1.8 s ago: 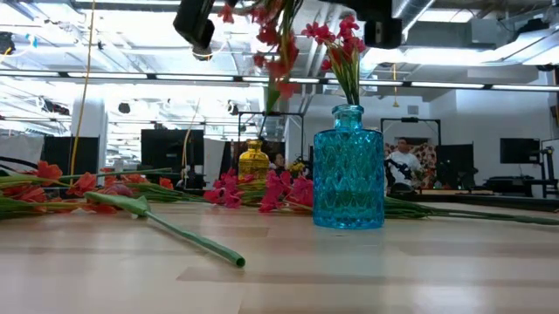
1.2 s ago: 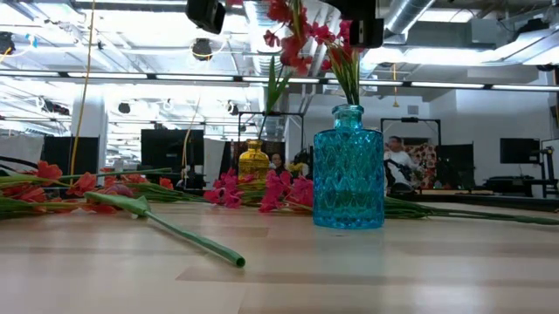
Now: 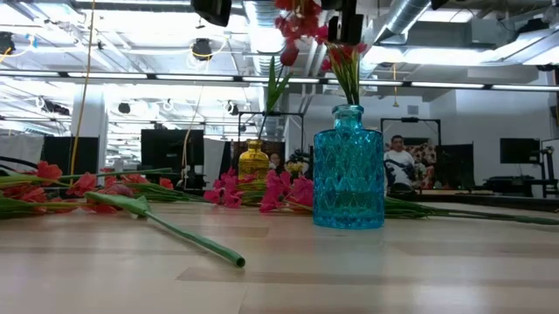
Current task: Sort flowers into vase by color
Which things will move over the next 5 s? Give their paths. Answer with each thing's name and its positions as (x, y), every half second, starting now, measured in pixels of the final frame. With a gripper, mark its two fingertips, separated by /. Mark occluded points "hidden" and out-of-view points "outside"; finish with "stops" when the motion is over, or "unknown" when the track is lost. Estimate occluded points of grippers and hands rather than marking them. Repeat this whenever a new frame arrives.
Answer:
red flower bunch with long grass: (299, 14) (285, 2) hidden hidden hidden (371, 38) (361, 48) (361, 61) (361, 67) (362, 73) (364, 77)
blue glass vase: (348, 172) (348, 172) (348, 172) (348, 172) (348, 172) (348, 172) (348, 172) (349, 172) (354, 172) (359, 172) (360, 172)
robot's left gripper: outside outside outside outside outside outside/(295, 2) (295, 1)/(294, 4) stops
robot's right gripper: outside outside outside outside outside outside outside outside (338, 11)/(337, 13) (338, 8)/(337, 16) (340, 5)/(337, 28)

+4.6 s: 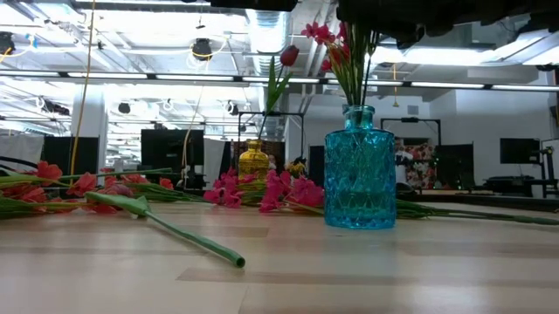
red flower bunch with long grass: (362, 74) (365, 77) (371, 79) (377, 80) stops
red flower bunch: (383, 204) (383, 204) (383, 204) (383, 204) (383, 204) (382, 204) (381, 204) (381, 201) (386, 146) (386, 70) (438, 39)
red flower bunch: (307, 195) (307, 195) (307, 195) (307, 195) (307, 195) (307, 195) (307, 195) (307, 195) (314, 194) (342, 182) (339, 194)
robot's right gripper: (339, 6)/(337, 17) (342, 8)/(339, 33) (369, 27)/(364, 51) (417, 73)/(409, 91) (439, 157)/(432, 159) (430, 214)/(428, 209) (432, 222)/(431, 220) (438, 217)/(438, 217) (438, 153)/(438, 153) (424, 84)/(424, 85) (416, 23)/(416, 24)

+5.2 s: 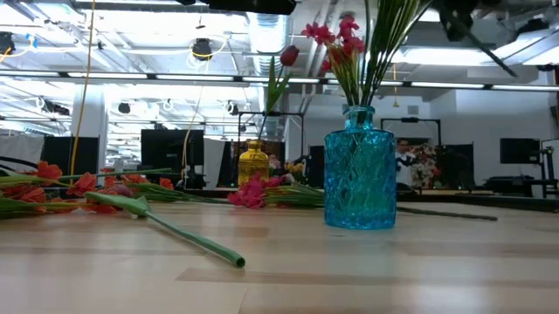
red flower bunch: (459, 26) (431, 23) (408, 21) (397, 42) (386, 48) (379, 50) (372, 52) (365, 55) (358, 60) (355, 65) (347, 75)
robot's left gripper: (293, 7)/(291, 10) (293, 7)/(291, 10) (294, 9)/(292, 11) (296, 7)/(295, 8) (298, 18)/(299, 18) stops
robot's right gripper: outside outside outside outside (379, 16)/(379, 16) (366, 25)/(366, 26) (361, 38)/(361, 38) (357, 50)/(357, 50) (354, 65)/(355, 65) (355, 69)/(357, 71) (352, 85)/(359, 88)

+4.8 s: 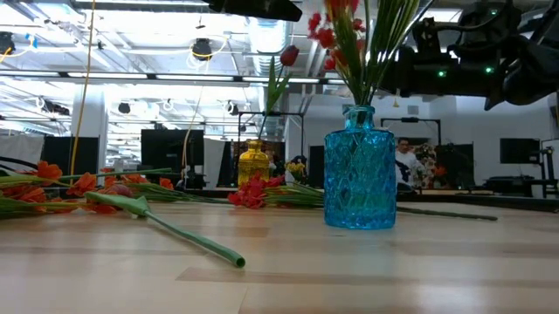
red flower bunch: (353, 68) (339, 85) stops
red tulip: (154, 217) (154, 217) (154, 217) (154, 217) (154, 217) (154, 217) (154, 217) (154, 217) (160, 217) (157, 218) (144, 205)
robot's left gripper: (299, 17)/(299, 17) (299, 17)/(299, 17) (299, 17)/(299, 17) (298, 17)/(299, 17) (271, 52)/(277, 42) (183, 128)/(200, 116) (118, 184)/(146, 177) (129, 186)/(160, 180) (122, 217)/(153, 213) (132, 215)/(152, 213) (140, 214)/(141, 214)
robot's right gripper: (353, 74)/(357, 77) (352, 87)/(358, 90) (351, 84)/(356, 88) (351, 75)/(354, 80) (351, 80)/(354, 84) (350, 85)/(353, 89) (351, 88)/(353, 91) (351, 94)/(353, 96) stops

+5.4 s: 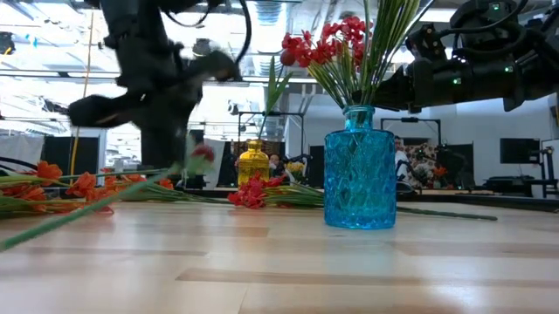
red tulip: (133, 188) (212, 105) (249, 54) (246, 57) (244, 67) (244, 75) (245, 80) (243, 90) (240, 99) (238, 106) (238, 106)
robot's left gripper: (183, 162)/(183, 162) (223, 81)/(223, 81) (251, 48)/(251, 48) (246, 46)/(246, 46) (244, 59)/(244, 59) (243, 70)/(243, 70) (246, 71)/(248, 70) (244, 70)/(254, 67) (238, 78)/(249, 73) (216, 71)/(228, 65) (175, 105)/(193, 92)

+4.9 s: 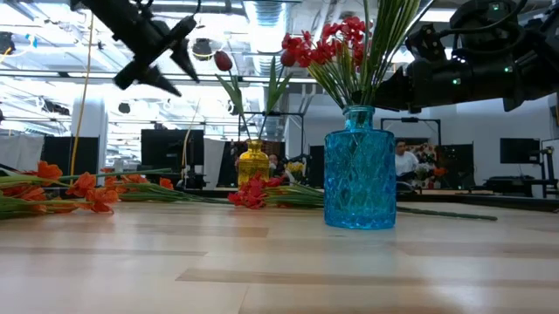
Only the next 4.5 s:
orange flower bunch: (162, 191) (162, 191) (162, 191) (161, 191) (161, 184) (167, 165) (173, 145) (199, 106) (243, 70) (286, 33)
robot's left gripper: (183, 95)/(199, 83) (149, 144)/(174, 136) (147, 184)/(173, 180) (145, 203)/(171, 200) (150, 203)/(161, 202) (158, 202)/(159, 202) (171, 157)/(172, 157) (179, 94)/(180, 94) (218, 37)/(218, 36) (281, 21)/(281, 20)

